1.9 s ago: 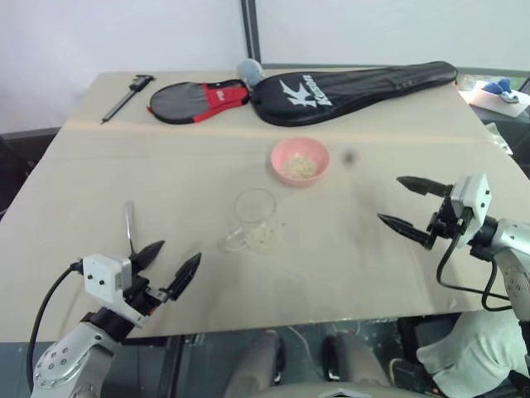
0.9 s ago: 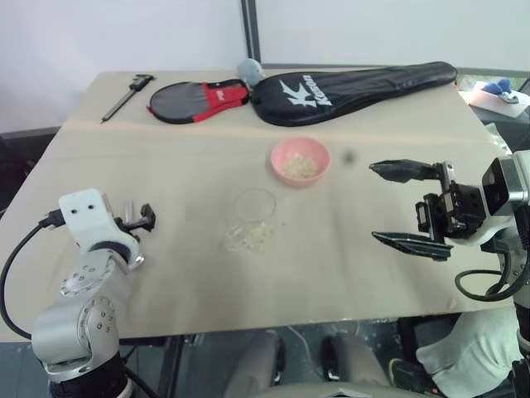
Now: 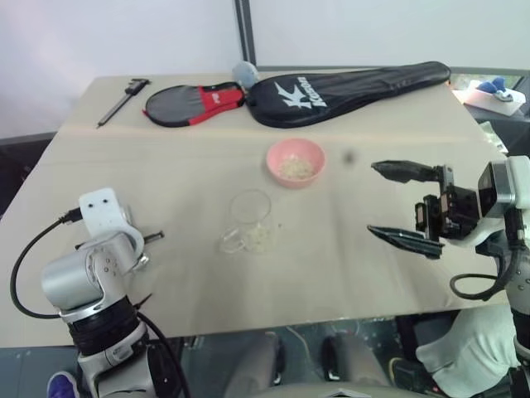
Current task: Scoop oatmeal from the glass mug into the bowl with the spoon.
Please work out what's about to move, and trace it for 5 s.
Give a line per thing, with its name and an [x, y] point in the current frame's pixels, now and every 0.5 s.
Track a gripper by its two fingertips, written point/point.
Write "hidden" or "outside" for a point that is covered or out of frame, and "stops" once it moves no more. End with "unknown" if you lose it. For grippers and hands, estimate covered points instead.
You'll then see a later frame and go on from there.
metal spoon: [132, 240] [132, 104] [184, 96] [236, 88] [313, 60] [376, 95] [392, 124] [395, 141] [396, 150] stops
left gripper: [123, 228]/[129, 227] [127, 91]/[134, 91] [183, 83]/[190, 87] [239, 75]/[246, 82] [198, 108]/[228, 114] [203, 146]/[230, 154] [202, 177]/[229, 191] [203, 212]/[238, 230] [199, 235]/[238, 252] [190, 239]/[226, 258] [190, 236]/[223, 255]
right gripper: [368, 226]/[371, 165] [326, 95]/[364, 56] [294, 74]/[314, 51] [262, 54]/[264, 45] [340, 31]/[338, 21] [409, 73]/[408, 63] [425, 104]/[423, 95] [425, 120]/[423, 112] [424, 128]/[422, 121] stops

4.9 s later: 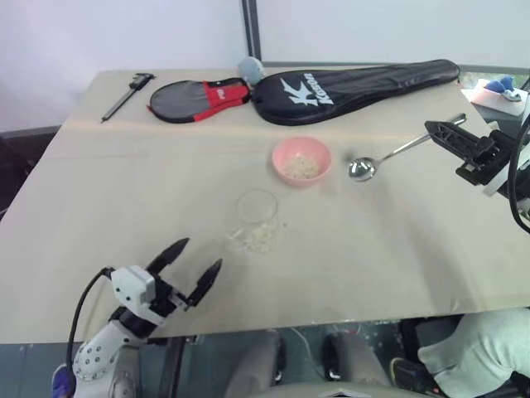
metal spoon: [399, 151] [400, 150] [401, 150] [401, 149] [401, 151] [393, 145] [330, 95] [276, 76] [257, 107] [253, 123] [265, 107]
glass mug: [255, 222] [255, 222] [254, 221] [250, 223] [246, 224] [242, 212] [237, 163] [236, 135] [242, 127] stops
left gripper: [189, 238]/[222, 258] [194, 228]/[228, 246] [200, 219]/[234, 234] [205, 221]/[230, 229] [213, 211]/[227, 222] [215, 191]/[222, 200] [209, 140]/[214, 144] [205, 114]/[211, 118] [211, 106]/[217, 110] [216, 100]/[222, 105] [217, 103]/[223, 108]
right gripper: [428, 129]/[425, 122] [429, 129]/[426, 122] [430, 129]/[426, 121] [430, 129]/[426, 121] [430, 130]/[426, 123] [422, 124]/[419, 115] [357, 65]/[355, 56] [296, 41]/[294, 33] [265, 79]/[266, 73] [255, 101]/[257, 96] [276, 85]/[277, 79]

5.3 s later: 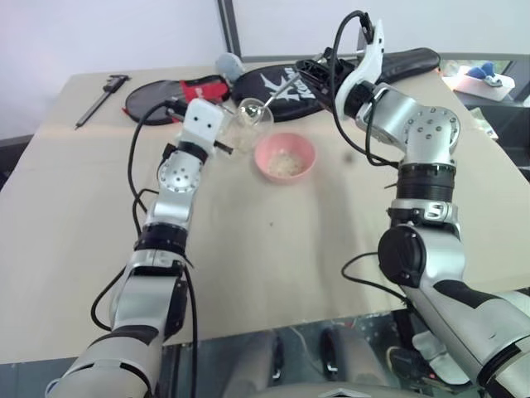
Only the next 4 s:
metal spoon: [277, 91] [290, 91] [301, 108] [311, 132] [301, 108] [274, 101] [242, 139] [225, 172] [231, 177]
glass mug: [246, 129] [245, 134] [240, 126] [233, 116] [236, 118] [238, 124] [232, 133] [216, 168] [223, 174]
left gripper: [217, 106]/[223, 111] [219, 112]/[225, 117] [214, 103]/[221, 108] [208, 93]/[215, 97] [211, 96]/[217, 100] [211, 106]/[217, 110] [200, 122]/[207, 126] [183, 157]/[195, 161] [175, 172]/[209, 173]
right gripper: [296, 67]/[296, 61] [316, 68]/[316, 61] [319, 86]/[320, 80] [320, 111]/[321, 106] [308, 84]/[310, 78] [281, 79]/[290, 70] [252, 135]/[278, 116] [307, 201]/[329, 161] [330, 233]/[351, 192]

